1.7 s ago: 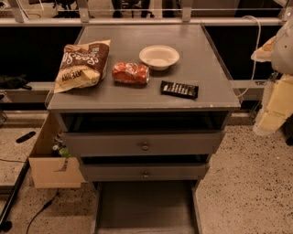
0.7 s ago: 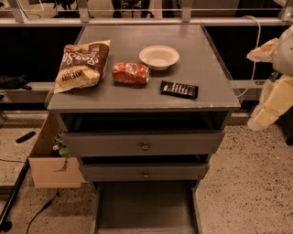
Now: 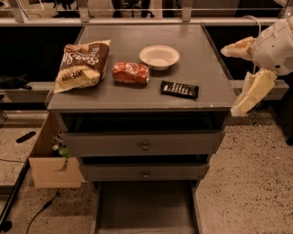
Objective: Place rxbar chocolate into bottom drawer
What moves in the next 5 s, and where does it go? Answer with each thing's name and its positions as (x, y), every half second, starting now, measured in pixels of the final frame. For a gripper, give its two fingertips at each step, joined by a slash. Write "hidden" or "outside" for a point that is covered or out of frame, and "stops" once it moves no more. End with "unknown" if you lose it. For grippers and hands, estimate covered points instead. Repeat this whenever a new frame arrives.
robot gripper with yellow fingers: (222, 51)/(234, 113) (221, 50)/(232, 112) (204, 51)/(213, 105) (192, 53)/(200, 101) (188, 56)/(194, 101) (189, 60)/(192, 102) (187, 61)/(190, 101) (185, 62)/(187, 101) (185, 64)/(185, 102) (183, 68)/(183, 104) (182, 72)/(182, 102)

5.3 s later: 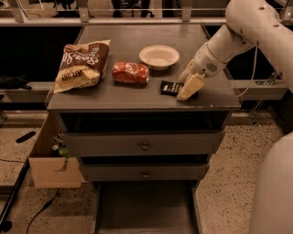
black rxbar chocolate bar: (179, 90) (179, 89) (183, 88) (190, 87) (196, 85) (216, 86) (235, 87) (231, 93) (231, 98) (233, 129) (229, 145)
robot gripper with yellow fingers: (179, 79)/(179, 98) (178, 80)/(179, 96) (182, 80)/(183, 94) (189, 78)/(190, 92) (195, 76)/(197, 90) (215, 76)/(216, 91) (234, 76)/(235, 92) (229, 82)/(231, 98) (229, 85)/(231, 103) (229, 115)/(231, 134) (225, 131)/(227, 150)

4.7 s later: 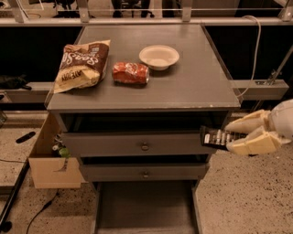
black rxbar chocolate bar: (230, 141) (228, 147) (208, 165) (196, 176) (184, 184) (175, 187) (174, 188) (165, 197) (163, 200) (165, 200) (165, 198)
robot gripper with yellow fingers: (226, 128)/(228, 147) (224, 133)/(226, 152) (207, 153)/(207, 171) (196, 164)/(195, 183) (184, 173)/(183, 190) (175, 177)/(174, 193) (174, 178)/(173, 193) (165, 188)/(162, 201) (164, 192)/(161, 205) (166, 192)/(162, 204) (166, 191)/(162, 202)

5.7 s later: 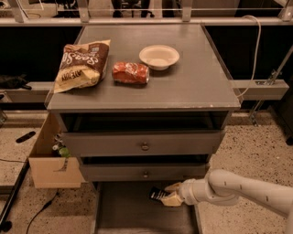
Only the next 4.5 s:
black rxbar chocolate bar: (164, 196) (165, 202) (160, 214) (157, 219) (155, 223) (153, 222) (152, 221) stops
robot gripper with yellow fingers: (165, 189)/(162, 200) (165, 195)/(162, 207) (160, 204)/(159, 208) (157, 209)/(157, 214) (155, 213)/(155, 218) (152, 213)/(152, 218) (151, 213)/(151, 218) (150, 213)/(150, 218) (150, 213)/(149, 219) (157, 205)/(149, 228)

